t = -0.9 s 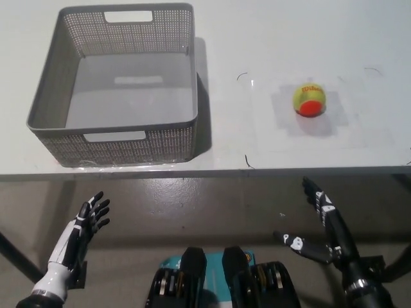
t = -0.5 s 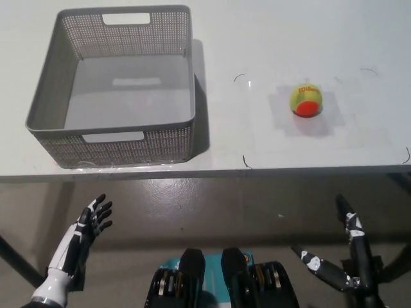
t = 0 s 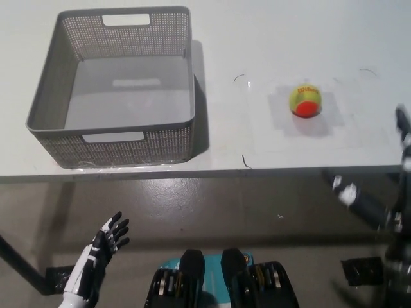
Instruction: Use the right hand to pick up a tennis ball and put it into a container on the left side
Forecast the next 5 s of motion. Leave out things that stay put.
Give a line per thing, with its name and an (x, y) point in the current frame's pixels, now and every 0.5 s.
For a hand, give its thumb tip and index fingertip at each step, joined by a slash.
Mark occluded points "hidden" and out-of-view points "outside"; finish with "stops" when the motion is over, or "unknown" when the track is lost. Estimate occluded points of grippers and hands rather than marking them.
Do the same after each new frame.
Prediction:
yellow and orange tennis ball: (309, 100) (309, 100) (309, 100) (309, 100) (309, 100) (309, 100) (309, 100) (309, 100) (310, 98) (312, 90) (303, 58)
left robot hand: (101, 232)/(120, 213) (100, 240)/(118, 221) (100, 243)/(118, 224) (99, 244)/(117, 225) (98, 245)/(117, 226) (98, 245)/(117, 226) (98, 242)/(117, 222) (98, 237)/(117, 217) (98, 232)/(117, 212) (97, 228)/(117, 206) (97, 227)/(117, 207)
right robot hand: (324, 173)/(399, 107) (319, 73)/(398, 18) (296, 27)/(351, 0) (274, 38)/(310, 6) (273, 68)/(304, 31) (279, 86)/(307, 49) (285, 105)/(311, 69) (288, 112)/(314, 78) (294, 108)/(311, 79) (296, 95)/(312, 73) (287, 62)/(307, 41)

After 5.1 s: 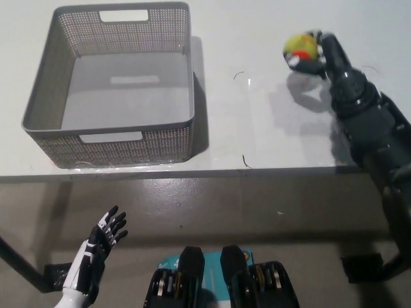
yellow and orange tennis ball: (301, 51) hidden (101, 12) (97, 35) (86, 89) (94, 111) (98, 114) stops
left robot hand: (97, 227)/(117, 207) (97, 229)/(118, 208) (101, 230)/(121, 210) (105, 232)/(126, 213) (108, 231)/(128, 213) (109, 231)/(129, 213) (109, 234)/(129, 216) (107, 239)/(128, 221) (91, 242)/(112, 223) (80, 251)/(102, 231) (74, 253)/(97, 233)
right robot hand: (285, 55)/(306, 34) (220, 16)/(241, 10) (128, 13)/(149, 0) (79, 44)/(97, 13) (90, 66)/(111, 17) (104, 46)/(133, 0) (162, 36)/(207, 0) (256, 124)/(296, 71) (312, 196)/(359, 142) (302, 235)/(339, 187) (290, 253)/(324, 208)

